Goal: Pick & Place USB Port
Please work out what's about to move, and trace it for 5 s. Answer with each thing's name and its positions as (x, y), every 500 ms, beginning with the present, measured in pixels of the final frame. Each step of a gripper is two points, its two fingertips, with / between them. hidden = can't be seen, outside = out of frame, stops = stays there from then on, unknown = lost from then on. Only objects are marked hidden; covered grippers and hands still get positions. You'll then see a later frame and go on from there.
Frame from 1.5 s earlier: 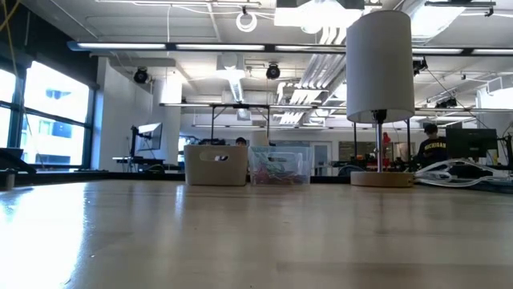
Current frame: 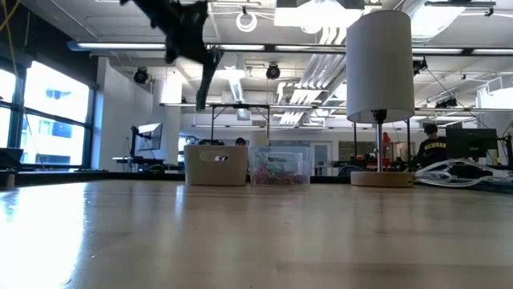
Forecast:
grey USB hub: (207, 80) (212, 111) (218, 137) (223, 140) hidden hidden hidden hidden hidden hidden hidden
robot's left gripper: (213, 59)/(213, 59) (210, 101)/(210, 101) (218, 125)/(218, 125) (223, 124)/(227, 118) (228, 94)/(229, 85) outside outside outside outside stops
robot's right gripper: outside outside outside outside outside outside outside outside outside (413, 43)/(413, 43) (408, 73)/(408, 73)

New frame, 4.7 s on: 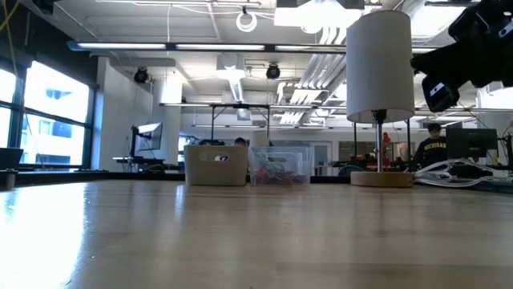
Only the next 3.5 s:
robot's right gripper: (412, 61)/(412, 61) (403, 91)/(403, 91) (391, 104)/(391, 104) (389, 109)/(389, 109) stops

